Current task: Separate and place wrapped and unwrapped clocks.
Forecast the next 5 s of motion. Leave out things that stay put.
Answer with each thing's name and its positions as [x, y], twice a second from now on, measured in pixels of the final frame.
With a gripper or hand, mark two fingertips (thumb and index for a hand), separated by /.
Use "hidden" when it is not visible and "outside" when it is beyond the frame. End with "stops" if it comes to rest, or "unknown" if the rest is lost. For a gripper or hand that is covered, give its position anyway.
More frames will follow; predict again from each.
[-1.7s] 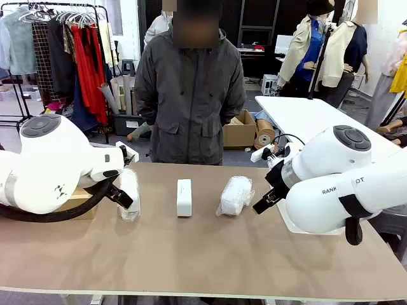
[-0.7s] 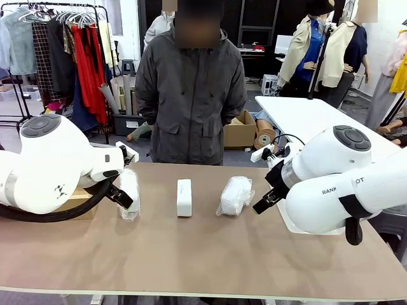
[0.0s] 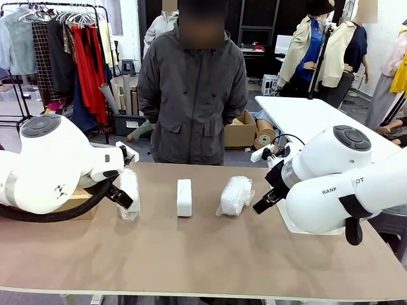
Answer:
robot's left gripper: [128, 207]/[107, 194] [128, 207]/[107, 194] [128, 207]/[107, 194] [128, 208]/[108, 195] [133, 207]/[116, 193] [131, 206]/[115, 191] [131, 206]/[115, 191] [131, 209]/[117, 193] [128, 202]/[126, 182] [120, 185]/[124, 166] [118, 175]/[122, 156]
robot's right gripper: [275, 196]/[256, 210] [275, 196]/[256, 210] [275, 196]/[256, 210] [279, 200]/[261, 216] [291, 204]/[273, 224] [292, 207]/[275, 228] [292, 207]/[275, 228] [266, 205]/[251, 226] [256, 194]/[246, 211] [256, 176]/[256, 192] [259, 172]/[263, 191]

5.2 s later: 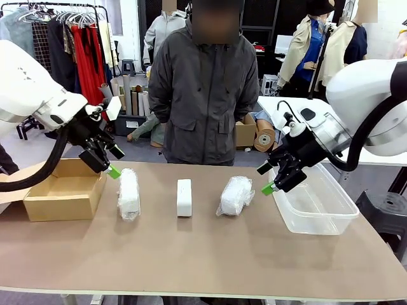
hand on the left: outside outside outside outside outside outside [168, 166]/[165, 170] [163, 166]/[158, 169] [161, 161]/[156, 163] [152, 152]/[145, 156] [149, 151]/[137, 159]
robot's left gripper: [118, 176]/[122, 157] [117, 171]/[122, 153] [109, 149]/[119, 131] [100, 137]/[109, 122] [89, 138]/[99, 124] [85, 141]/[95, 126] stops
robot's right gripper: [260, 174]/[263, 192] [258, 163]/[259, 180] [253, 137]/[254, 151] [265, 128]/[272, 142] [277, 122]/[284, 135] [285, 119]/[291, 132] stops

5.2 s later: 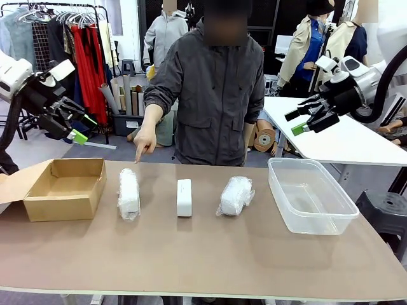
robot's left gripper: [84, 141]/[94, 126] [84, 141]/[94, 126] [84, 141]/[94, 126] [83, 145]/[93, 130] [86, 151]/[86, 139] [96, 166]/[88, 153] [97, 166]/[88, 152] [110, 171]/[92, 161] [136, 180]/[108, 175] [145, 189]/[115, 184] [144, 191]/[114, 185]

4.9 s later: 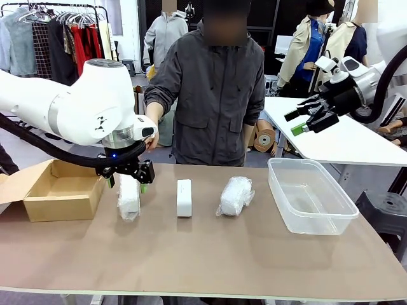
white clock in bubble wrap: [129, 194] [129, 194] [129, 194] [129, 194] [129, 194] [129, 194] [129, 195] [128, 196] [125, 187] [120, 164] [120, 134]
hand on the left: [149, 150]/[139, 159] [150, 150]/[140, 159] [151, 149]/[141, 159] [151, 149]/[141, 159] [151, 149]/[142, 159] [151, 149]/[141, 159] [152, 148]/[143, 157] [162, 149]/[155, 156] [172, 153]/[170, 159] outside outside
robot's left gripper: [144, 191]/[114, 185] [147, 186]/[117, 184] [148, 178]/[119, 179] [141, 183]/[114, 184] [146, 185]/[119, 188] [144, 186]/[119, 188] [140, 188]/[119, 189] [136, 189]/[122, 190] [135, 184]/[120, 184] [135, 159]/[119, 158] [137, 126]/[120, 125]

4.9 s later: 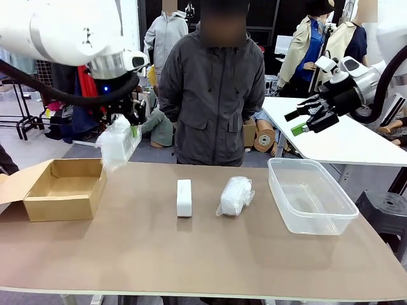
white clock in bubble wrap: [118, 140] [125, 106] [127, 104] [127, 104] [127, 104] [127, 104] [123, 105] [100, 118] [78, 133] [63, 142] [57, 149]
robot's left gripper: [135, 132]/[118, 131] [141, 100]/[124, 99] [143, 97]/[126, 96] [143, 97]/[126, 96] [143, 97]/[126, 96] [143, 97]/[126, 96] [139, 98]/[122, 97] [116, 112]/[99, 110] [90, 127]/[72, 125] [75, 136]/[58, 132] [70, 144]/[53, 140]

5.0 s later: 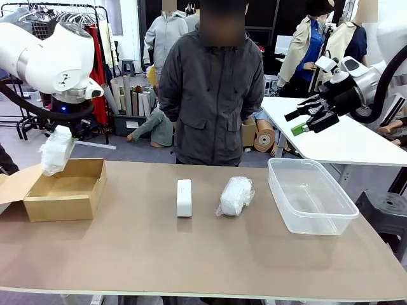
white clock in bubble wrap: [57, 149] [58, 150] [60, 156] [58, 169] [57, 174] [56, 178] [55, 182] [55, 184] stops
robot's left gripper: [70, 144]/[53, 140] [71, 145]/[54, 141] [72, 152]/[56, 148] [71, 165]/[55, 163] [68, 168]/[52, 166] [66, 172]/[50, 170] [66, 175]/[51, 173] [65, 179]/[50, 176] [64, 183]/[49, 181] [65, 182]/[49, 180] [70, 179]/[44, 175]

